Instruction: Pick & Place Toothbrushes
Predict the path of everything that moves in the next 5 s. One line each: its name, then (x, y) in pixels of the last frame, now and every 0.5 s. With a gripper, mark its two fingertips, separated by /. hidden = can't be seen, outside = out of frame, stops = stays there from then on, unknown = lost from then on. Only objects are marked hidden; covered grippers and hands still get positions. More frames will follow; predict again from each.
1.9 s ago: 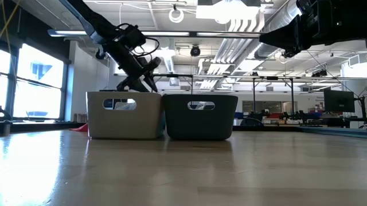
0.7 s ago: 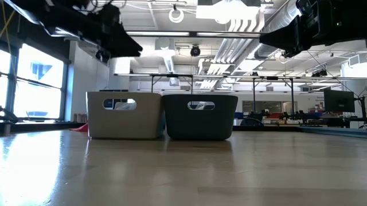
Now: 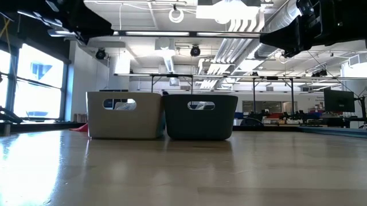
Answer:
robot's left gripper: (115, 31)/(112, 25) (107, 44)/(104, 39) (90, 13)/(82, 5) (82, 20)/(74, 13) (88, 39)/(82, 33) (89, 62)/(83, 59) (90, 61)/(84, 57) (95, 57)/(89, 53) (96, 61)/(90, 57) stops
robot's right gripper: (259, 39)/(259, 39) (259, 36)/(259, 36) (259, 34)/(259, 34) (259, 34)/(259, 34) (259, 32)/(259, 32) (259, 32)/(259, 32) (259, 32)/(259, 32) (259, 32)/(259, 32) (259, 32)/(259, 32) (259, 30)/(259, 30) (272, 11)/(272, 11)

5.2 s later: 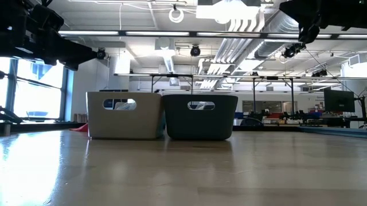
robot's right gripper: (278, 7)/(278, 7) outside (294, 13)/(294, 13) (292, 18)/(292, 18) (291, 22)/(291, 22) (293, 44)/(293, 45) (300, 48)/(300, 48) (297, 55)/(297, 55) stops

